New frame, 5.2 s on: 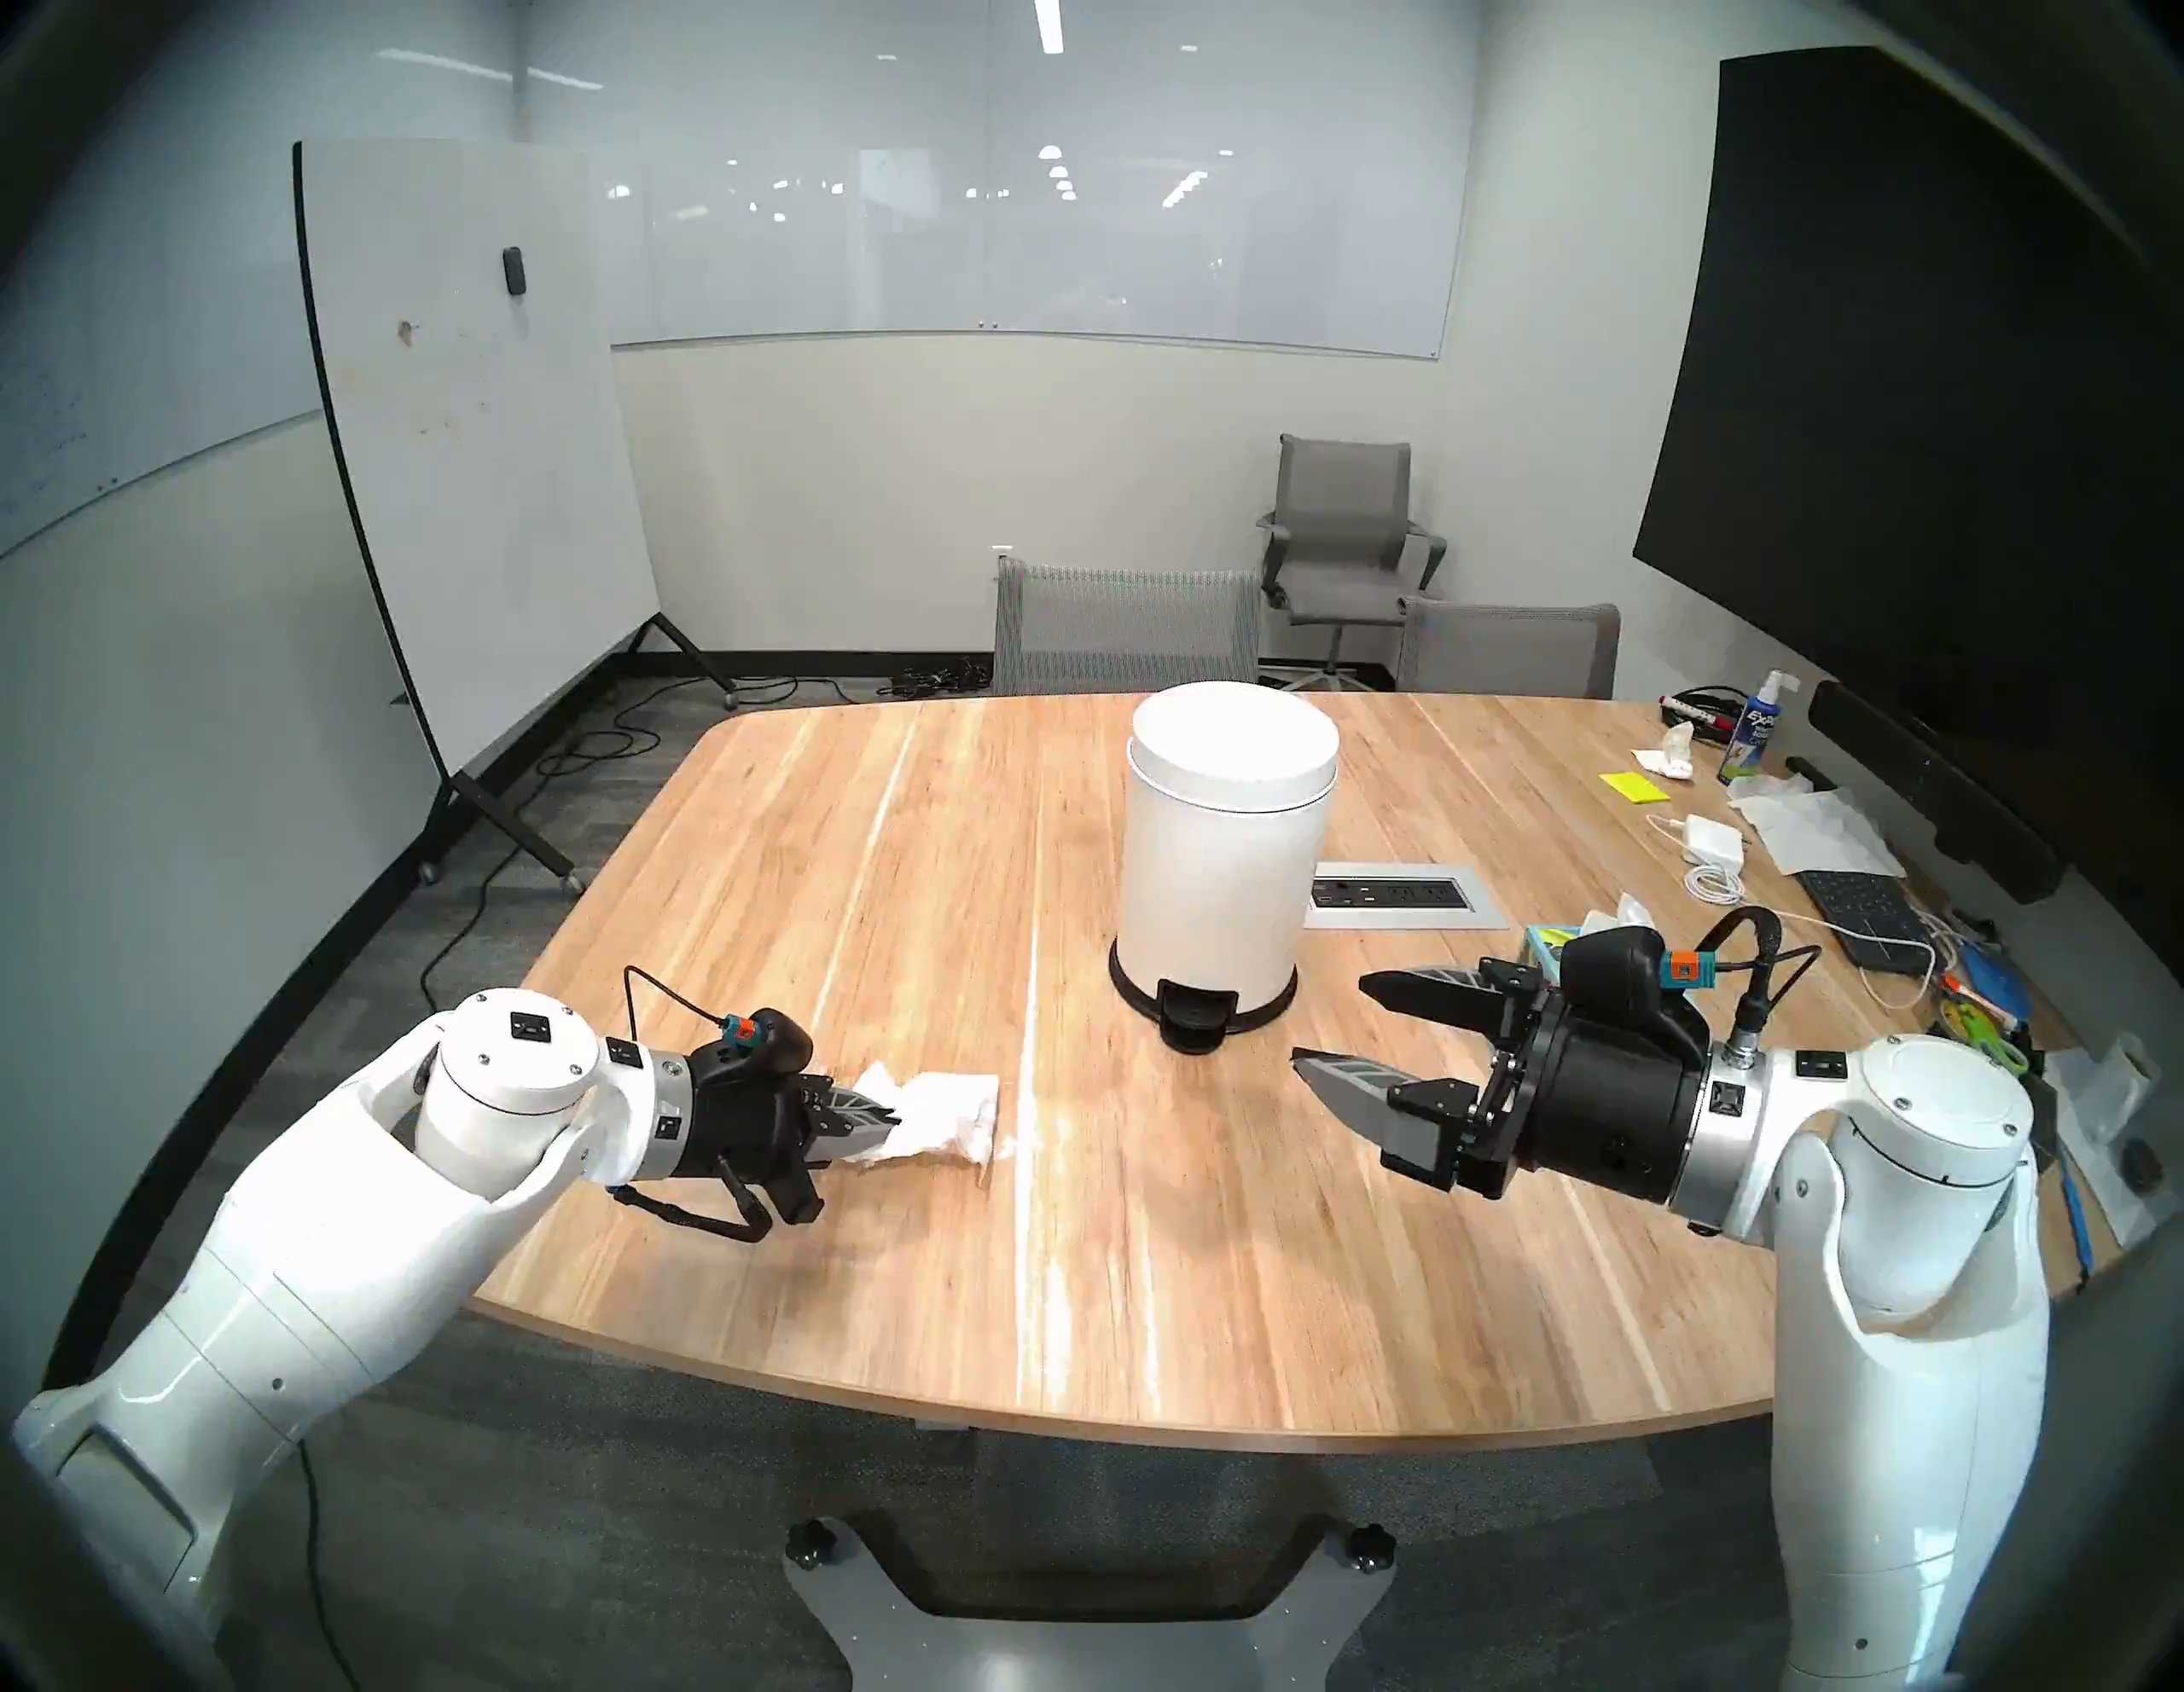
white tissue: (911, 1119) (905, 1110) (899, 1102) (894, 1095) (894, 1095) (894, 1095) (901, 1092) (923, 1084) (948, 1066) (963, 1025) (973, 989)
robot's left gripper: (900, 1119)/(901, 1122) (887, 1089)/(889, 1092) (881, 1069)/(882, 1072) (879, 1065)/(880, 1068) (877, 1064)/(879, 1067) (877, 1064)/(879, 1066) (878, 1063)/(879, 1066) (908, 1057)/(910, 1060) (938, 1033)/(940, 1035) (957, 988)/(959, 990) (963, 952)/(965, 954)

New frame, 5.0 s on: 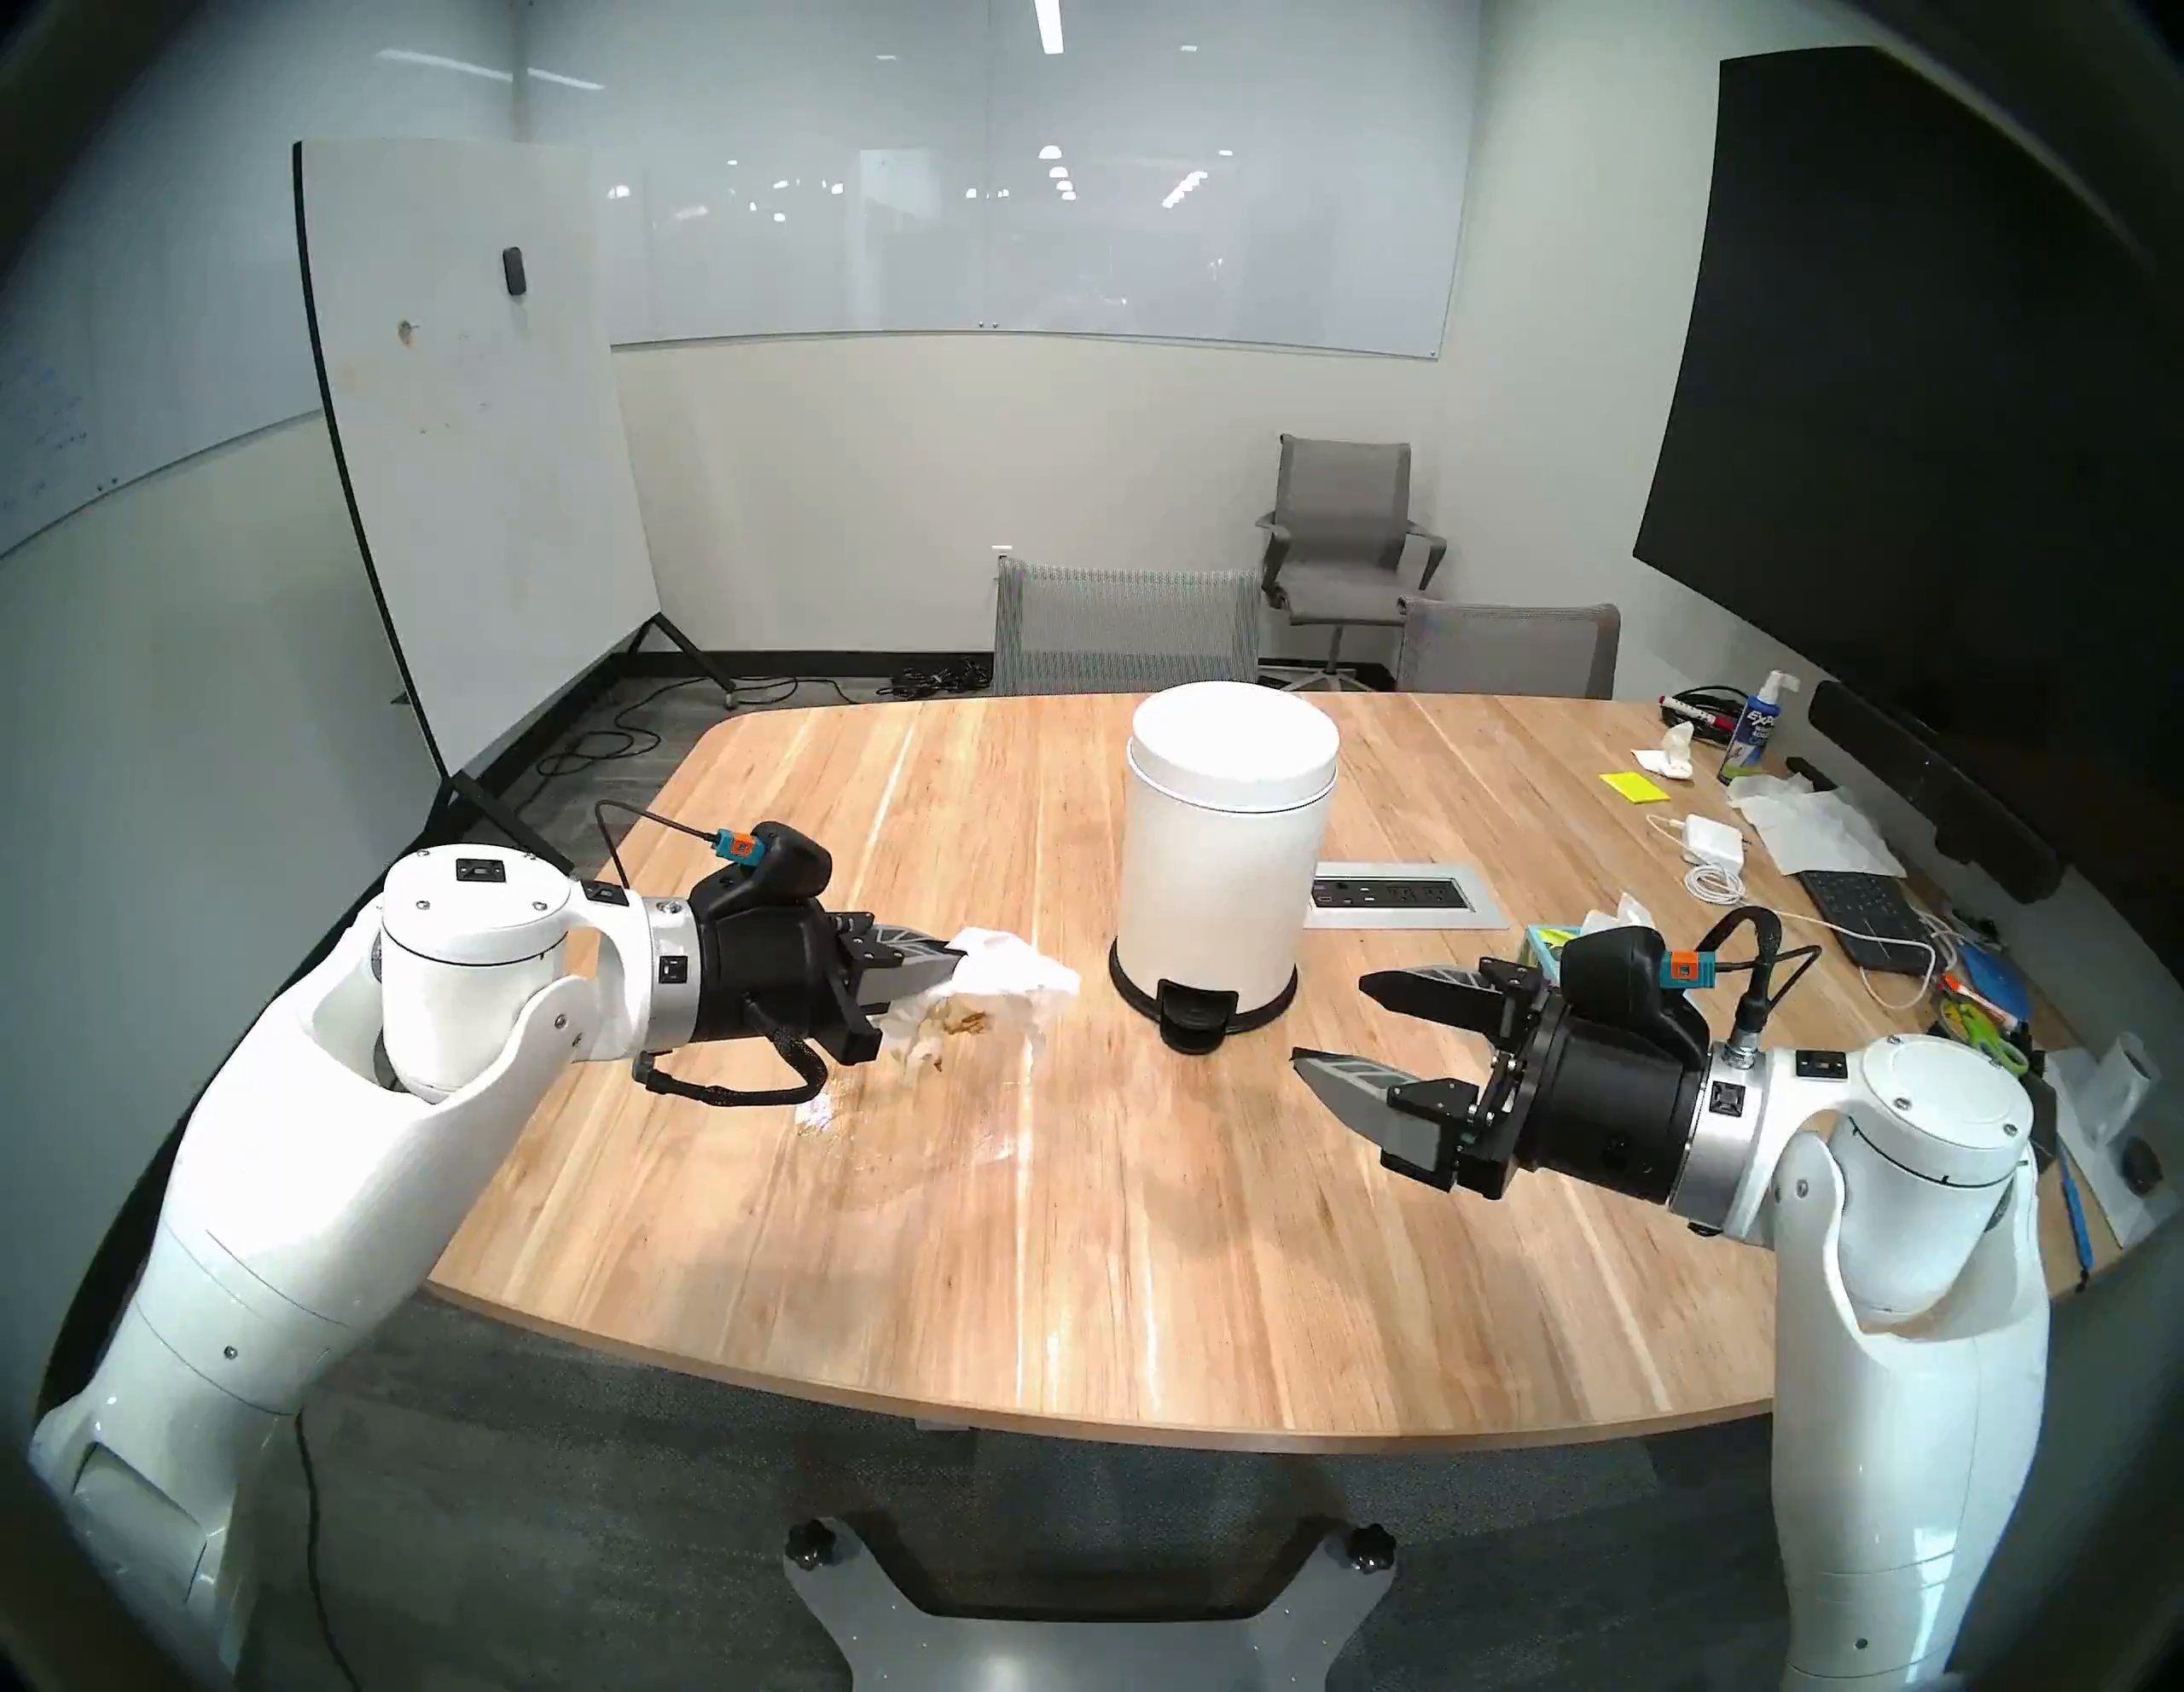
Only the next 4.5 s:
white tissue: (973, 989) (955, 962) (947, 953) (940, 949) (930, 940) (925, 935) (925, 932) stops
robot's left gripper: (963, 952)/(965, 954) (945, 924)/(947, 926) (931, 913)/(933, 915) (927, 909)/(929, 911) (917, 896)/(919, 898) (912, 890)/(915, 893) (913, 885)/(915, 887) (916, 883)/(918, 885) stops
robot's right gripper: (1360, 987)/(1297, 1057) (1360, 987)/(1297, 1057) (1341, 990)/(1279, 1054) (1279, 987)/(1220, 1047) (1231, 998)/(1213, 1016) (1209, 998)/(1207, 1000) stops

